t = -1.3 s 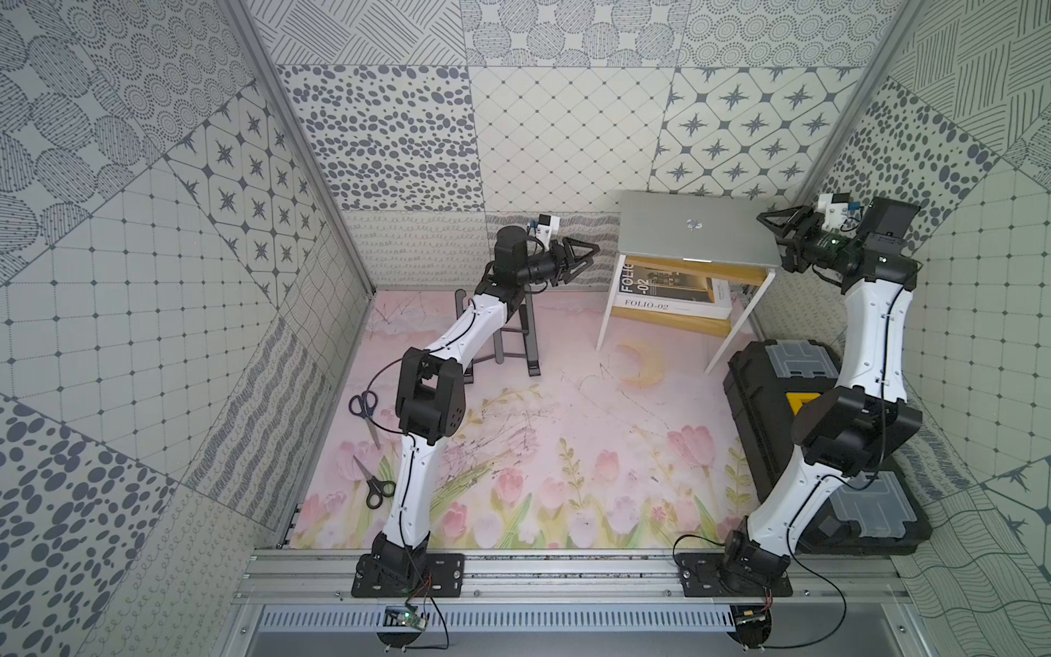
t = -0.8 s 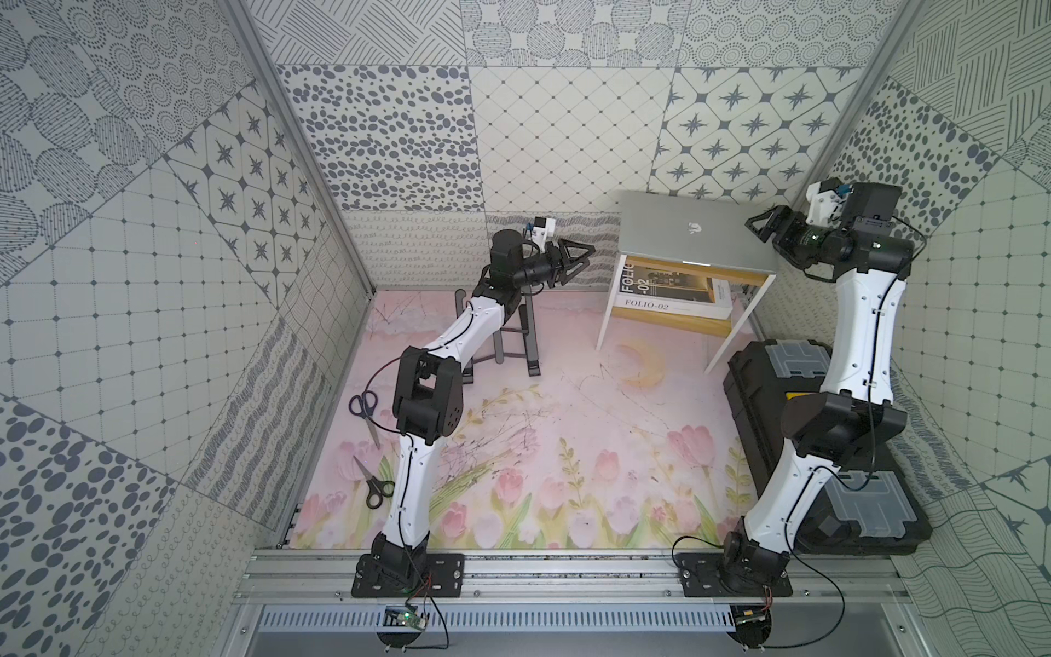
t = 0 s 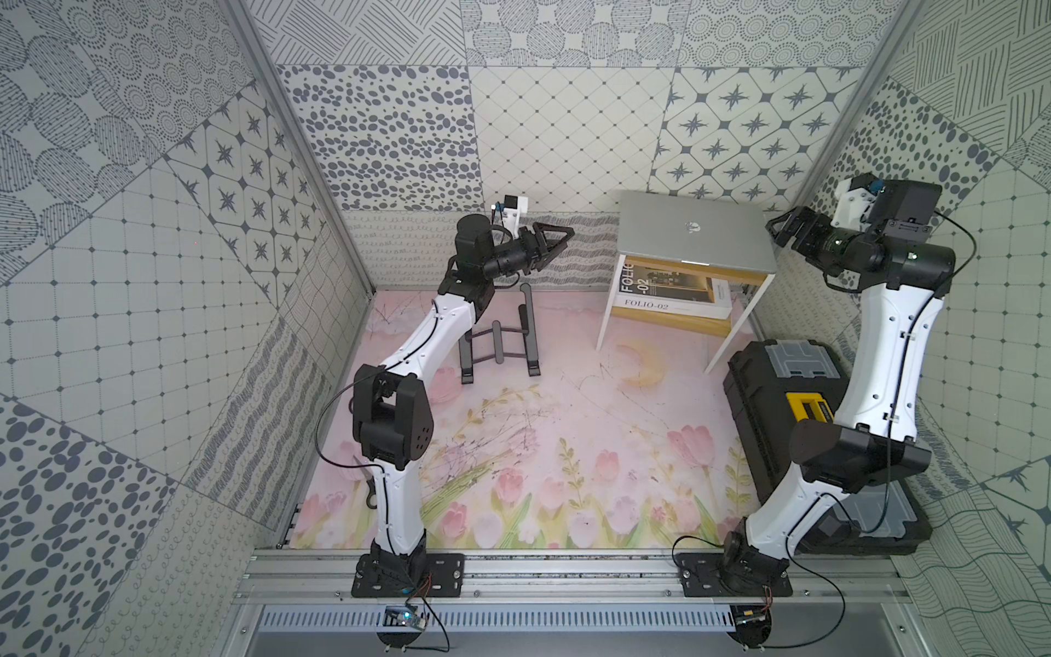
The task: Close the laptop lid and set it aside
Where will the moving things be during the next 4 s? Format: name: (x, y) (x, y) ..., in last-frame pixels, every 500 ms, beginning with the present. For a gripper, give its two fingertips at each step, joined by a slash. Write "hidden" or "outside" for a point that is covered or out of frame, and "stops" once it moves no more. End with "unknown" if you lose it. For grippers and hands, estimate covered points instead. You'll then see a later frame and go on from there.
robot's left gripper: (566, 242)/(573, 231) (563, 221)/(588, 214) (576, 261)/(618, 280) (508, 344)/(549, 373) (423, 392)/(465, 397) (405, 393)/(445, 388) (419, 395)/(455, 391) (431, 380)/(468, 378) (432, 381)/(468, 380)
robot's right gripper: (769, 225)/(804, 247) (725, 238)/(766, 251) (630, 282)/(672, 271) (633, 347)/(677, 325) (693, 385)/(740, 385) (700, 378)/(742, 383) (680, 380)/(716, 383) (669, 370)/(705, 370) (669, 371)/(705, 372)

